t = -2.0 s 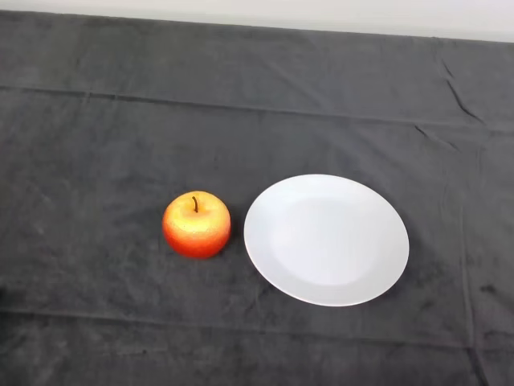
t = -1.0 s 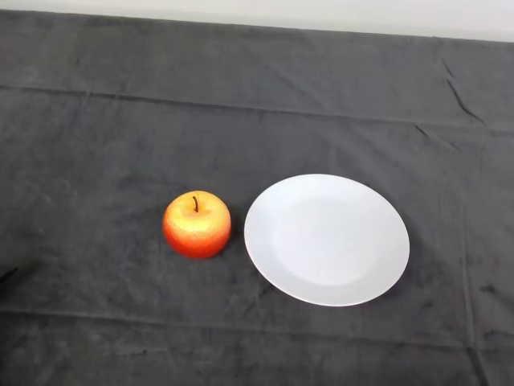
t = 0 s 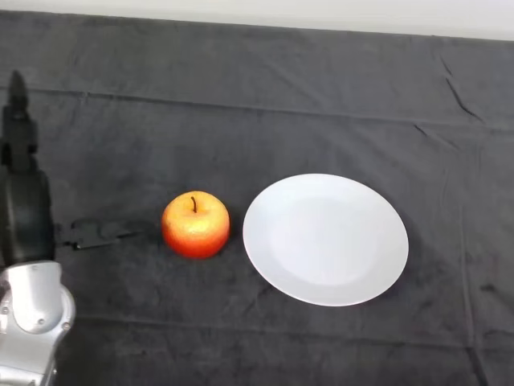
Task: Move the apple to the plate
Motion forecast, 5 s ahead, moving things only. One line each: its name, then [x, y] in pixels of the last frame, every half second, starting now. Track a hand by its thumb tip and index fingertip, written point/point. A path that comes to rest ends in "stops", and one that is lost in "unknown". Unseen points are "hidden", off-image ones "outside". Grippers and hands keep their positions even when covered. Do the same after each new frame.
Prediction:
red and yellow apple: [196, 224] [196, 224] [196, 224] [196, 224] [197, 218] [194, 213] [210, 192] [239, 179] [263, 195] [297, 215] [316, 232]
black robot hand: [147, 228]/[16, 72] [189, 246]/[84, 89] [211, 257]/[121, 100] [218, 268]/[141, 117] [225, 250]/[198, 158] [222, 241]/[214, 181] [239, 224]/[231, 159] [264, 212]/[265, 145] [288, 232]/[292, 165] [318, 253]/[330, 187] [333, 272]/[350, 207]

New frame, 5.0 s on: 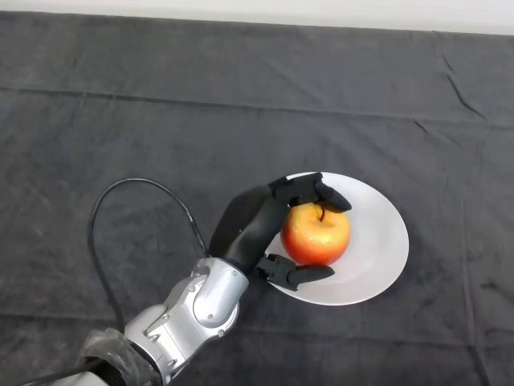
black robot hand: [333, 272]/[350, 207] [325, 294]/[325, 148] [287, 241]/[254, 71] [221, 183]/[130, 3] [132, 182]/[0, 20] [60, 187]/[0, 52] outside outside outside outside outside

